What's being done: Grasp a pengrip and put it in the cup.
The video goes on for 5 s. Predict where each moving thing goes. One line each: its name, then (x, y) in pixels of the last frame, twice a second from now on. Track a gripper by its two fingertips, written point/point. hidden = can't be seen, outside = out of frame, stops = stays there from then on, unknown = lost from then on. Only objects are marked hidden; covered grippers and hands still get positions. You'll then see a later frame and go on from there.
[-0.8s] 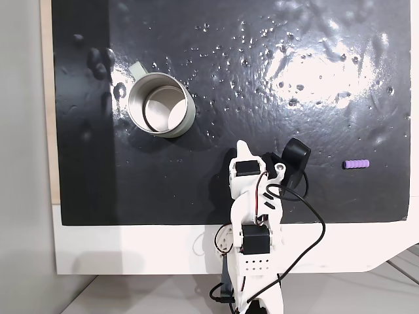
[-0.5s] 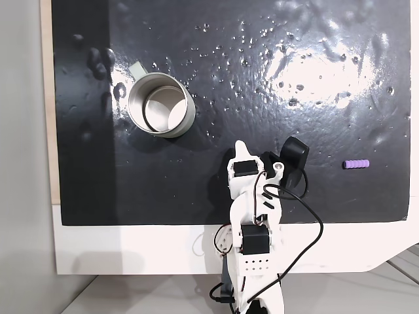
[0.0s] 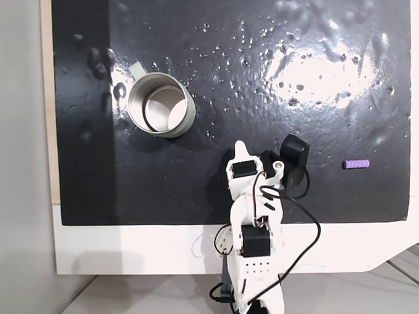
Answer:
purple pengrip: (356, 164) (356, 164) (356, 164) (356, 164) (356, 164) (356, 164) (358, 165) (382, 162) (370, 141) (261, 98) hidden
gripper: (246, 142)/(246, 142) (279, 152)/(279, 152) (340, 165)/(341, 164) (393, 178)/(399, 164) (380, 178)/(387, 158) (362, 171)/(365, 153) (362, 167)/(362, 166) (393, 163)/(393, 162) (384, 142)/(384, 141) (270, 96)/(270, 95) (185, 84)/(184, 83)

